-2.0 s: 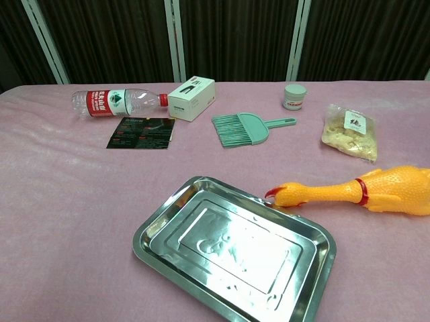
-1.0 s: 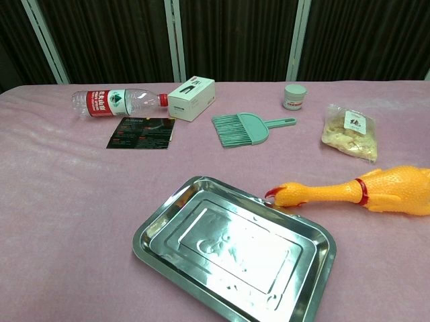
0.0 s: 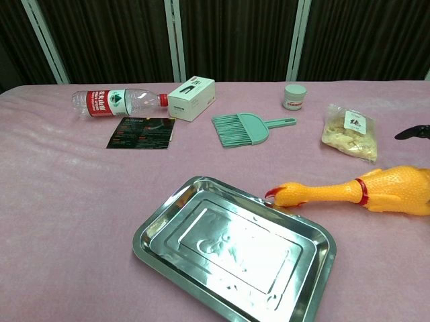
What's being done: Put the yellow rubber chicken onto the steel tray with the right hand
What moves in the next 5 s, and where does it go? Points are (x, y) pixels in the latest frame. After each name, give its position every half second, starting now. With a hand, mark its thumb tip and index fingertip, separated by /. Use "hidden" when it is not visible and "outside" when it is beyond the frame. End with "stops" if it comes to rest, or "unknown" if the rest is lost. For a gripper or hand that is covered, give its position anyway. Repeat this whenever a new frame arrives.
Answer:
yellow rubber chicken: (382, 192) (382, 192) (382, 196) (375, 189) (380, 171) (377, 145) (359, 109) (338, 107) (306, 91) (281, 68) (273, 57)
left robot hand: outside outside outside outside outside (27, 138)/(71, 64) (64, 132)/(105, 66) (116, 118)/(159, 36) (171, 100)/(214, 7) (226, 109)/(268, 23) (265, 98)/(297, 22)
right robot hand: (428, 203)/(396, 138) (427, 204)/(391, 169) (421, 210)/(391, 175) (411, 203)/(387, 168) (423, 168)/(402, 140) (428, 144)/(405, 109) (417, 114)/(394, 72) (393, 112)/(387, 68) (361, 96)/(367, 66) (339, 73)/(349, 52) (333, 64)/(345, 41)

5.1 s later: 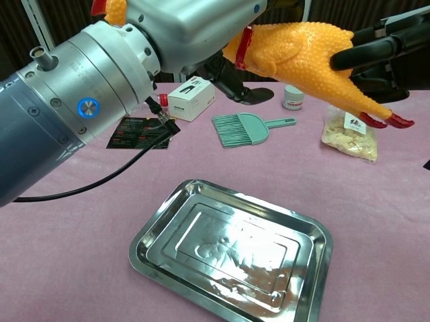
yellow rubber chicken: (272, 55) (274, 62) (271, 58) (269, 51) (269, 41) (269, 31) (271, 28) (270, 28) (267, 15) stops
left robot hand: (272, 94)/(301, 20) (276, 84)/(296, 27) (275, 77)/(292, 24) (269, 74)/(287, 19) (265, 74)/(284, 10) (267, 69)/(283, 3) (276, 50)/(286, 0) (276, 42)/(286, 0) (265, 64)/(279, 0) (270, 45)/(278, 0) (273, 36)/(276, 0)
right robot hand: (332, 62)/(345, 39) (332, 62)/(343, 40) (329, 58)/(341, 37) (329, 51)/(341, 32) (330, 40)/(342, 25) (332, 31)/(344, 19) (337, 27)/(348, 19) (337, 26)/(348, 19) (339, 13)/(349, 7) (340, 11)/(351, 5) (341, 10)/(352, 3)

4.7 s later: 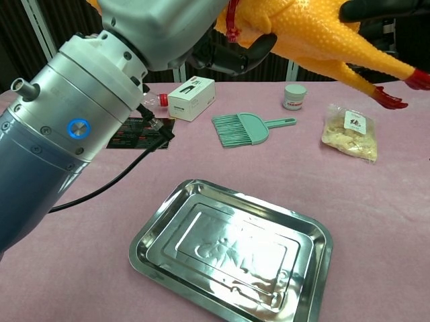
yellow rubber chicken: (266, 17) (265, 18) (269, 18) (282, 34) (281, 84) (273, 156) (259, 217) (245, 215) (232, 221) (222, 227) (222, 227)
left robot hand: (273, 36)/(278, 0) (273, 36)/(274, 0) (260, 38)/(260, 0) (230, 39)/(226, 0) (153, 27)/(151, 0) outside outside outside outside outside outside
right robot hand: (341, 13)/(351, 5) (342, 8)/(352, 1) (347, 1)/(355, 0) (355, 12)/(356, 1) (341, 66)/(342, 56) (323, 141)/(319, 119) (308, 200)/(298, 173) (296, 200)/(289, 174) (298, 214)/(282, 167) (314, 207)/(289, 146) (363, 125)/(339, 91)

